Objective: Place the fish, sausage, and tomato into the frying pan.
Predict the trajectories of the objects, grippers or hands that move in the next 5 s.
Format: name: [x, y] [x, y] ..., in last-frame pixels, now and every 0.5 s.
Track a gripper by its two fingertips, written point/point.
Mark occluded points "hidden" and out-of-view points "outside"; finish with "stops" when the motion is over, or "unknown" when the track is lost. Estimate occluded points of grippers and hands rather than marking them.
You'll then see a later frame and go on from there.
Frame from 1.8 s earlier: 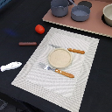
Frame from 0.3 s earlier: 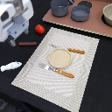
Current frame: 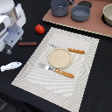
white toy fish: [11, 66] [11, 66] [11, 66] [11, 66] [11, 66] [11, 66] [12, 64] [16, 60] [31, 41] [46, 22] [59, 7]
robot gripper: [9, 53]/[20, 40] [6, 61]/[11, 46] [7, 65]/[11, 52] [9, 70]/[12, 58] [10, 71]/[12, 61] [11, 69]/[12, 64] [12, 67]/[13, 62] [16, 62]/[17, 57] [31, 44]/[31, 39] [45, 25]/[45, 20] [59, 11]/[58, 6]

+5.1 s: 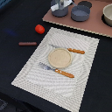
white toy fish: [61, 5] [70, 2] [78, 2] [80, 8] [82, 14] stops
robot gripper: [61, 9]/[60, 3] [71, 5]/[69, 0] [78, 5]/[77, 1] [82, 7]/[78, 3] [85, 7]/[79, 1] [82, 5]/[76, 0] [75, 8]/[69, 0] [67, 10]/[62, 2] [60, 14]/[56, 5] [53, 20]/[50, 10] [46, 28]/[44, 18]

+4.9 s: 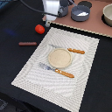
brown toy sausage: [28, 44] [28, 44] [28, 44] [28, 44] [28, 45] [29, 44] [38, 36] [51, 22] [65, 7] [74, 2] [79, 3]
robot gripper: [47, 26]/[45, 16] [39, 37]/[39, 25] [33, 42]/[34, 31] [28, 48]/[29, 36] [26, 49]/[27, 41] [28, 46]/[29, 42] [37, 38]/[37, 34] [51, 25]/[50, 20] [65, 10]/[64, 6] [74, 5]/[73, 1] [80, 6]/[78, 2]

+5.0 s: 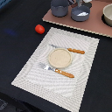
brown toy sausage: [79, 3] [79, 8] [80, 12] stops
robot gripper: [80, 6]/[78, 2] [79, 8]/[75, 3] [78, 9]/[71, 3] [74, 5]/[67, 1] [66, 7]/[62, 0] [58, 10]/[54, 1] [50, 14]/[49, 4] [42, 20]/[46, 10] [38, 26]/[45, 17] [36, 32]/[45, 22] [35, 36]/[45, 27]

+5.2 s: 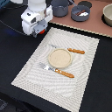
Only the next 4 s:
red toy tomato: [40, 29] [39, 30] [50, 22] [61, 11] [72, 2] [78, 2] [80, 5] [78, 9] [78, 11]
robot gripper: [35, 37]/[45, 28] [37, 36]/[43, 29] [47, 28]/[52, 20] [58, 17]/[62, 9] [71, 7]/[73, 1] [77, 7]/[79, 1] [79, 10]/[81, 3] [78, 12]/[80, 4] [81, 5]/[83, 0]

